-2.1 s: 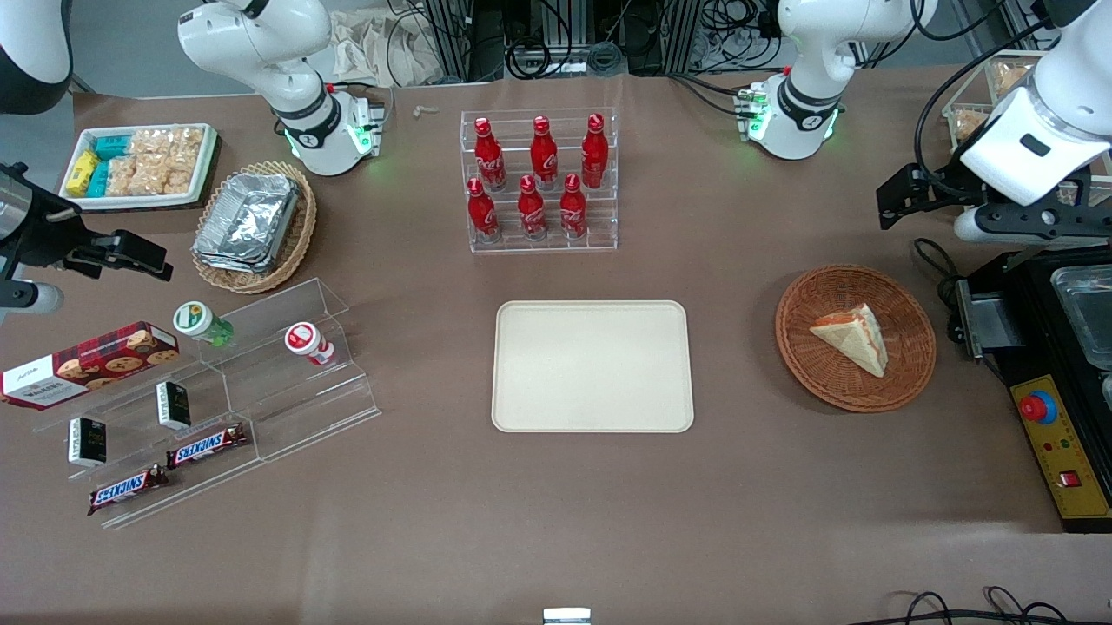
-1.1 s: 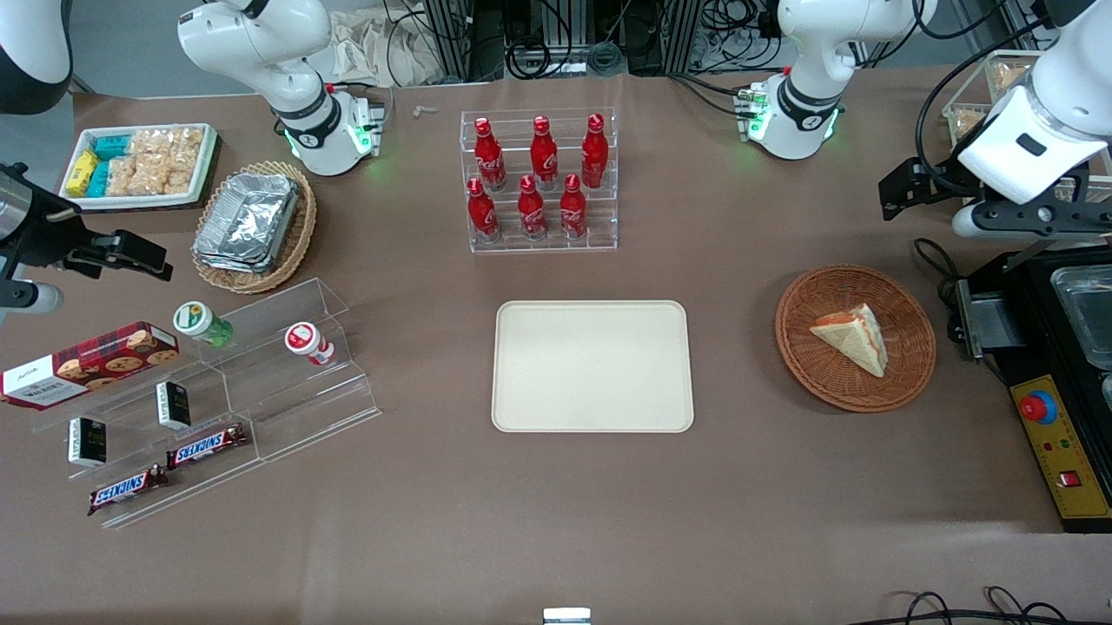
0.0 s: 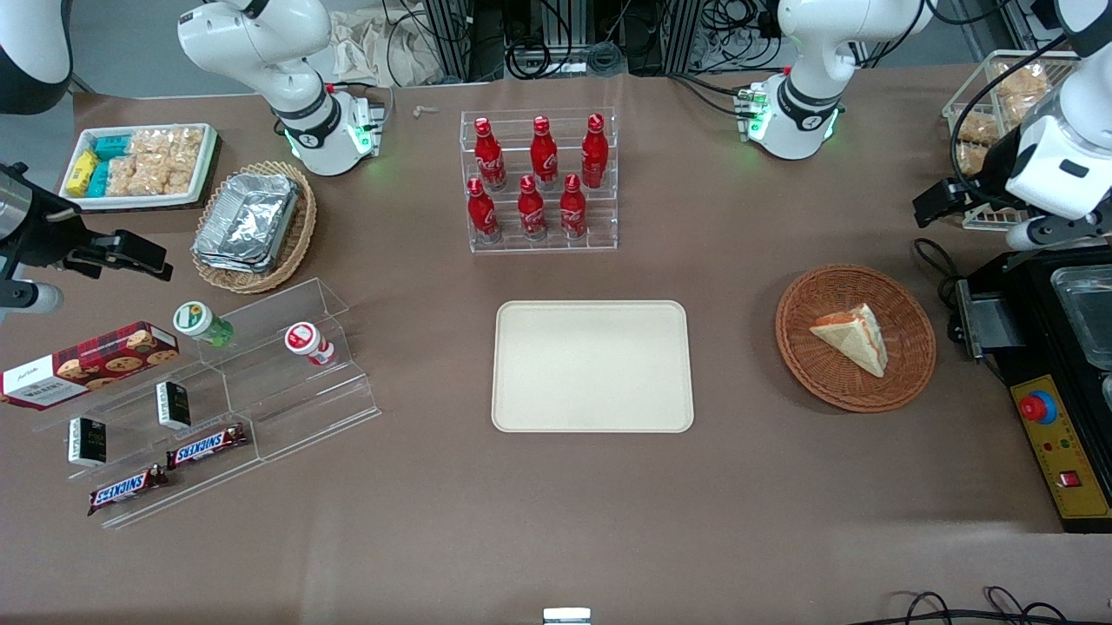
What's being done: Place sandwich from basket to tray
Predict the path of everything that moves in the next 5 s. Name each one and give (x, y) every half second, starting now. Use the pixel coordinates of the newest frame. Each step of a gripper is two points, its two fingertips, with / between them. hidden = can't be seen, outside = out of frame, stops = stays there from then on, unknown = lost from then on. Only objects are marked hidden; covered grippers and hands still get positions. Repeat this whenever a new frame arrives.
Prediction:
triangular sandwich: (853, 337) (853, 337) (853, 337) (853, 337) (853, 337) (853, 337) (853, 337) (853, 337) (822, 327) (789, 317) (735, 310)
gripper: (920, 222)/(985, 206) (904, 234)/(962, 213) (895, 272)/(942, 247) (880, 297)/(920, 270) (874, 319)/(908, 289) (863, 327)/(894, 295) (850, 333)/(877, 302) (843, 337)/(866, 310) (844, 336)/(854, 325) (807, 303)/(816, 298) (729, 283)/(740, 280)

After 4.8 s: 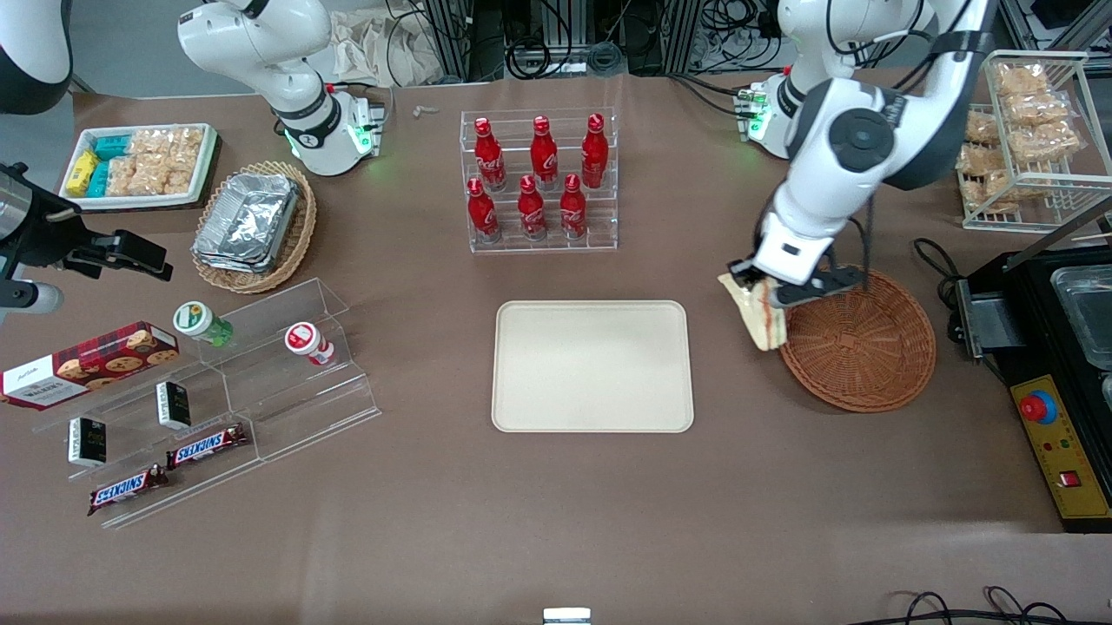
triangular sandwich: (756, 309) (707, 310) (684, 333) (675, 343) (666, 351) (657, 359) stops
gripper: (749, 288)/(759, 285) (695, 281)/(707, 279) (674, 302)/(685, 302) (655, 322)/(666, 322) (650, 332)/(660, 332) (657, 339)/(667, 339) (653, 341)/(677, 342) (644, 341)/(690, 343) (645, 338)/(695, 337) (647, 318)/(703, 313) (733, 286)/(794, 281)

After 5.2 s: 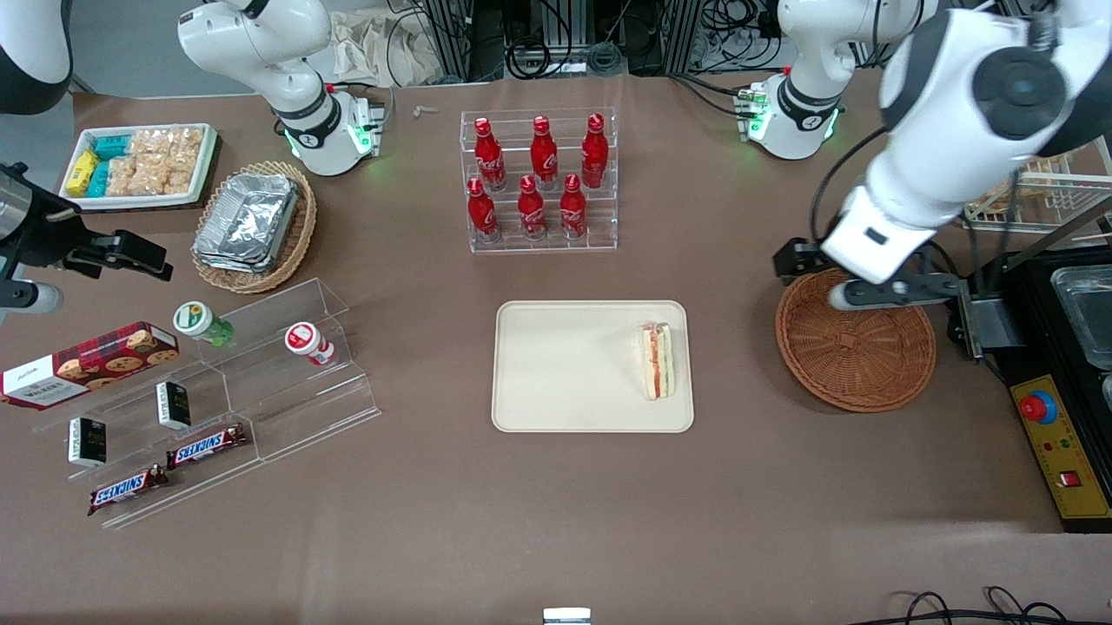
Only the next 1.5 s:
gripper: (788, 280)/(851, 275) (827, 264)/(895, 266) (867, 240)/(938, 246) (875, 238)/(947, 237)

